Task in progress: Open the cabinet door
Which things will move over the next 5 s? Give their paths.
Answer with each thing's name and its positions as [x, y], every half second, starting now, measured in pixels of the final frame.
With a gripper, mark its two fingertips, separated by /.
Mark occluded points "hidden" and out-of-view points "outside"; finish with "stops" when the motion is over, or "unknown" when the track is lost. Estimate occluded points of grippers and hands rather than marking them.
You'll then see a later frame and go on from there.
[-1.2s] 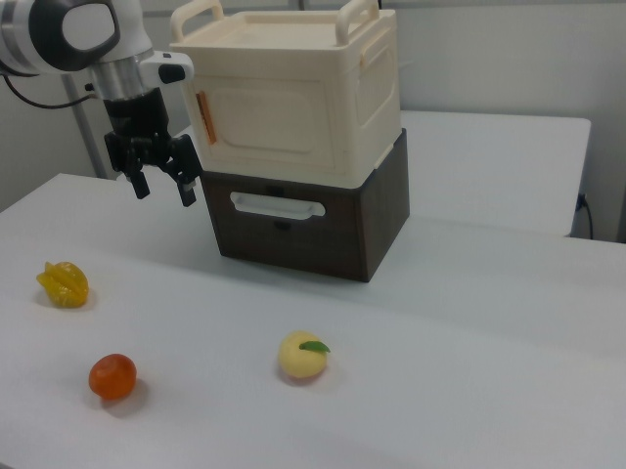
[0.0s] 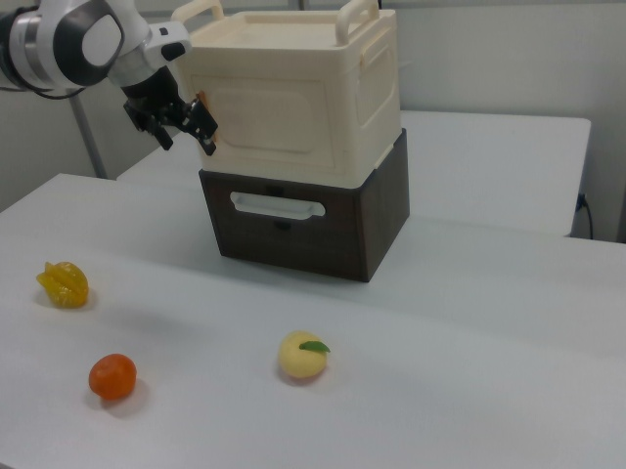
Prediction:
cream cabinet door with orange handle: [265, 122] [265, 122] [265, 122] [265, 122] [265, 122] [265, 122] [265, 122] [262, 124] [259, 126] [256, 129] [254, 132]
gripper: [211, 151]/[172, 146] [220, 121]/[183, 118] [223, 116]/[194, 114] [218, 120]/[198, 119] [211, 122]/[197, 122] [208, 121]/[201, 121] [208, 121]/[202, 121] [204, 125]/[199, 124] [199, 132]/[192, 131] [196, 146]/[166, 144] [174, 109]/[137, 107]

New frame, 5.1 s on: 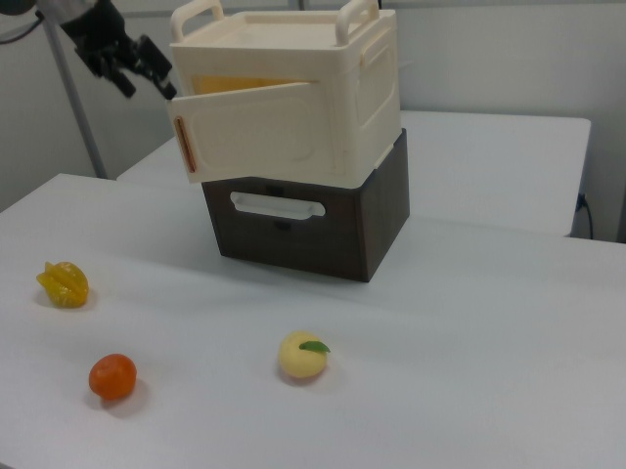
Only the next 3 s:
cream cabinet door with orange handle: [253, 133] [253, 135] [252, 139] [252, 145] [270, 153] [288, 161] [297, 165]
gripper: [173, 95]/[135, 92] [190, 71]/[152, 69] [191, 102]/[153, 101] [183, 128]/[144, 129] [181, 156]/[137, 157] [178, 174]/[133, 169] [186, 200]/[143, 194]

